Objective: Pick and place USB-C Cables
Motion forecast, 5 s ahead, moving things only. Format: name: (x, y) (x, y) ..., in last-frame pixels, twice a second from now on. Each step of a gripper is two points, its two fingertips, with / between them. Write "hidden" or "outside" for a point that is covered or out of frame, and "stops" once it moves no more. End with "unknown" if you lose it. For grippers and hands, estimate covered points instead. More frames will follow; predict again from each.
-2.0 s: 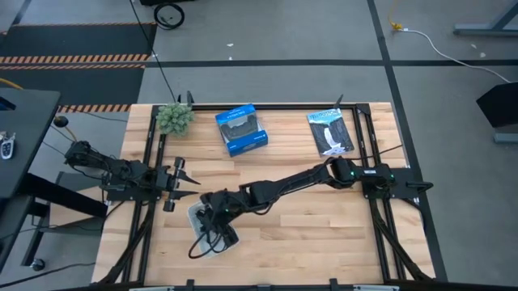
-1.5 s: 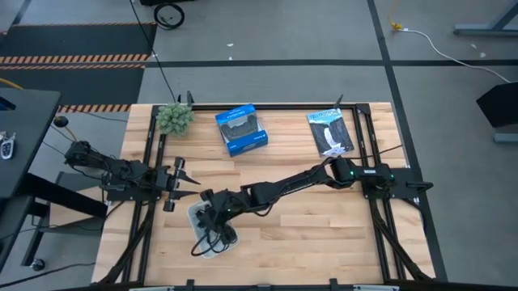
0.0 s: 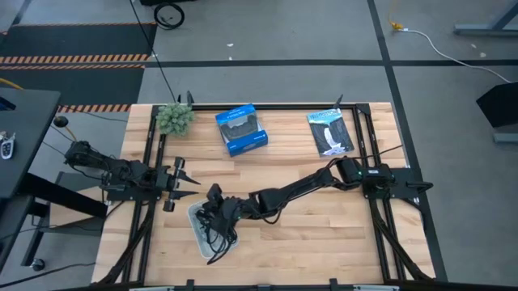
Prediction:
right gripper: (201, 213)/(202, 217) (202, 212)/(203, 215) (203, 210)/(204, 213) (199, 200)/(199, 203) (203, 212)/(204, 214) (198, 212)/(199, 214) (203, 210)/(204, 213) (203, 202)/(203, 205) (221, 193)/(221, 195) (246, 186)/(246, 188) (277, 172)/(277, 173)

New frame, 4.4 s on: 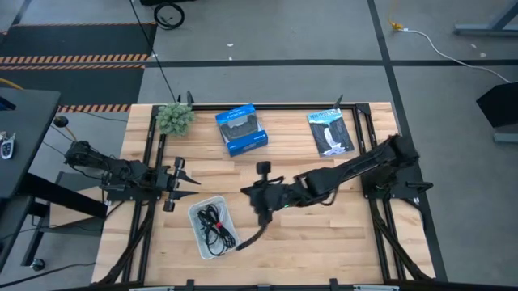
right gripper: (240, 189)/(240, 191) (271, 174)/(271, 176) (297, 163)/(297, 165) (314, 157)/(314, 158) (329, 150)/(329, 152) (337, 147)/(337, 149) (336, 154)/(336, 156) (330, 159)/(330, 161) (325, 159)/(325, 161) (323, 163)/(323, 165) (321, 171)/(321, 172)

